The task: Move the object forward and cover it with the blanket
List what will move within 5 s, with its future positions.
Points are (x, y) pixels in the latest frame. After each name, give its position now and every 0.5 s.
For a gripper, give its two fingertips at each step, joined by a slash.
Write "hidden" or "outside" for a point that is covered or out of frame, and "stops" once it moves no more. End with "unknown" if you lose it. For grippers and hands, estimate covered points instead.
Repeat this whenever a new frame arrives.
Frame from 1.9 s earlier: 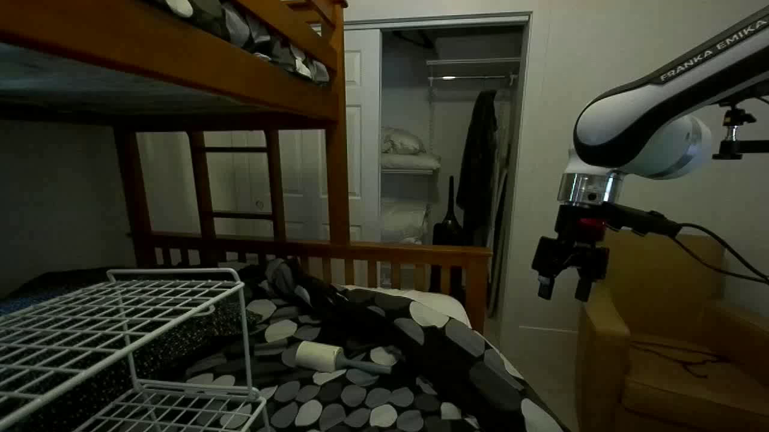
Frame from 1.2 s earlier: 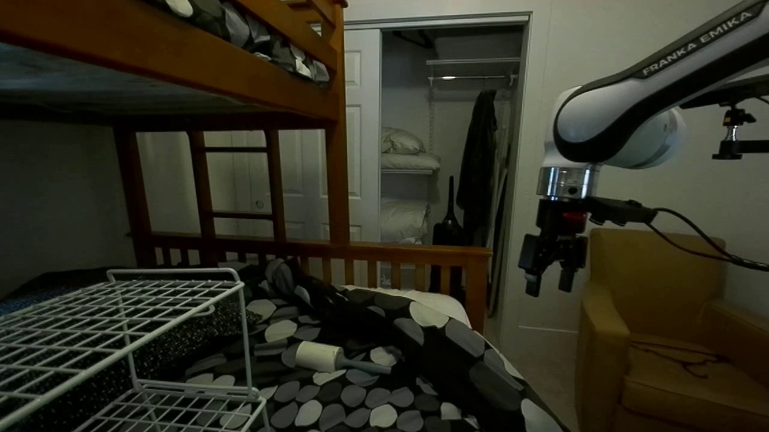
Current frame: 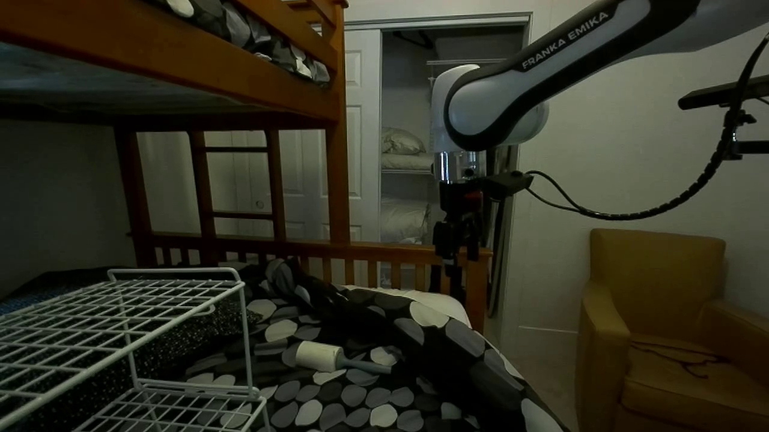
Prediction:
lint roller: (333, 359) (333, 359) (333, 359) (333, 359) (333, 359) (333, 359) (333, 359) (333, 359) (331, 358) (329, 333) (347, 292)
gripper: (473, 260)/(454, 276) (453, 284)/(433, 300) (411, 305)/(394, 325) (388, 331)/(371, 353) (386, 329)/(369, 351) (370, 338)/(352, 359) (349, 346)/(329, 368) (342, 348)/(324, 370) (331, 354)/(318, 370) (329, 335)/(316, 350) (342, 283)/(329, 295)

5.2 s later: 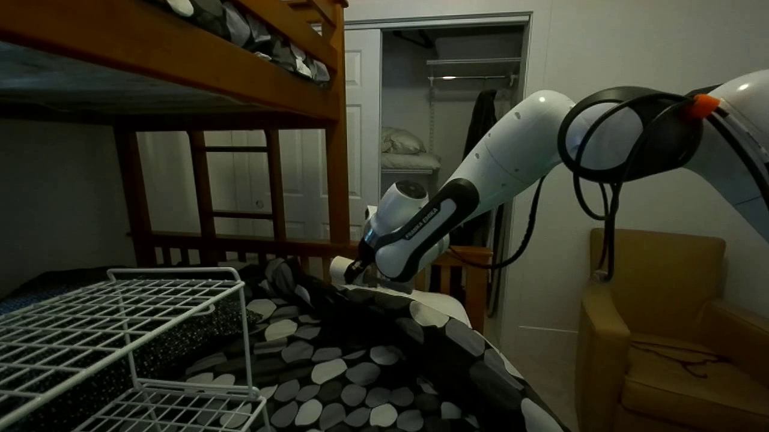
lint roller: (362, 276) (379, 272) (406, 264) (412, 276) (419, 288) (423, 305) hidden hidden hidden hidden hidden
gripper: (362, 270)/(350, 282) (379, 267)/(366, 279) (408, 258)/(397, 271) (418, 273)/(408, 284) (422, 284)/(412, 296) (419, 288)/(406, 303) (419, 284)/(402, 297) (418, 263)/(399, 275) (413, 263)/(392, 271) (422, 272)/(400, 280) (420, 275)/(398, 284)

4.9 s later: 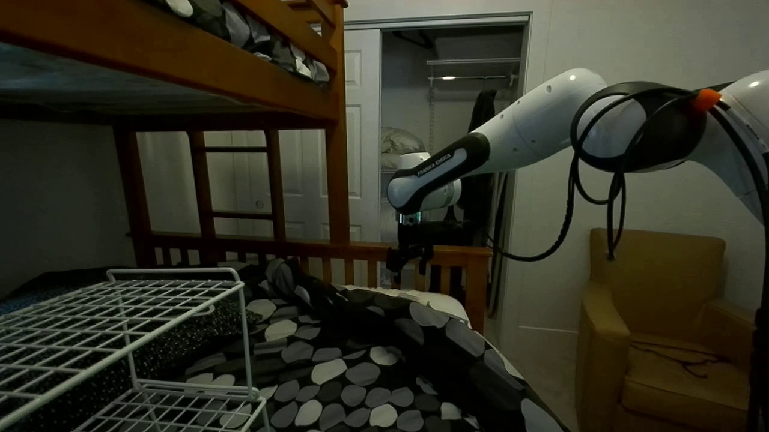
black blanket with grey spots: (358, 362) (358, 362) (358, 362) (358, 362) (358, 361) (359, 359) (359, 356) (360, 355) (362, 354) (370, 355) (373, 355)
gripper: (423, 275)/(400, 283) (414, 288)/(391, 298) (419, 312)/(397, 326) (418, 326)/(399, 341) (408, 331)/(402, 338) (411, 328)/(410, 329) (430, 300)/(430, 300) (436, 292)/(435, 293) (442, 291)/(441, 291) (452, 284)/(452, 284) (451, 284)/(450, 284)

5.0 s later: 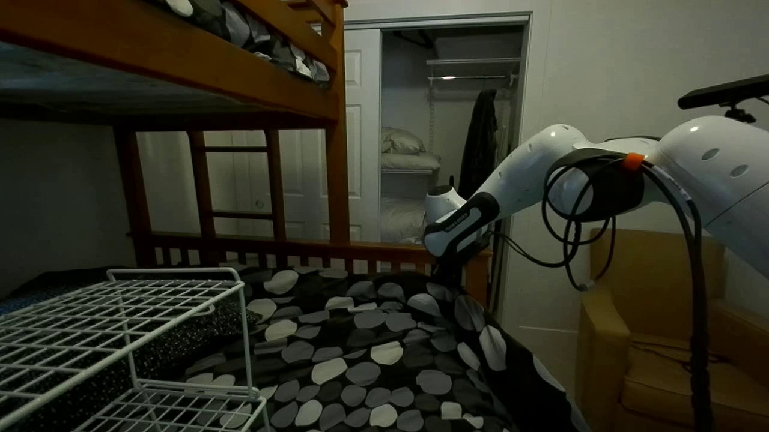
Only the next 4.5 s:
gripper: (451, 284)/(450, 284) (450, 279)/(450, 280) (449, 271)/(448, 272) (447, 268)/(447, 268) (448, 266)/(448, 266) (450, 265)/(448, 266) (456, 256)/(442, 260) (463, 251)/(440, 258) (462, 243)/(440, 251) (460, 241)/(437, 249)

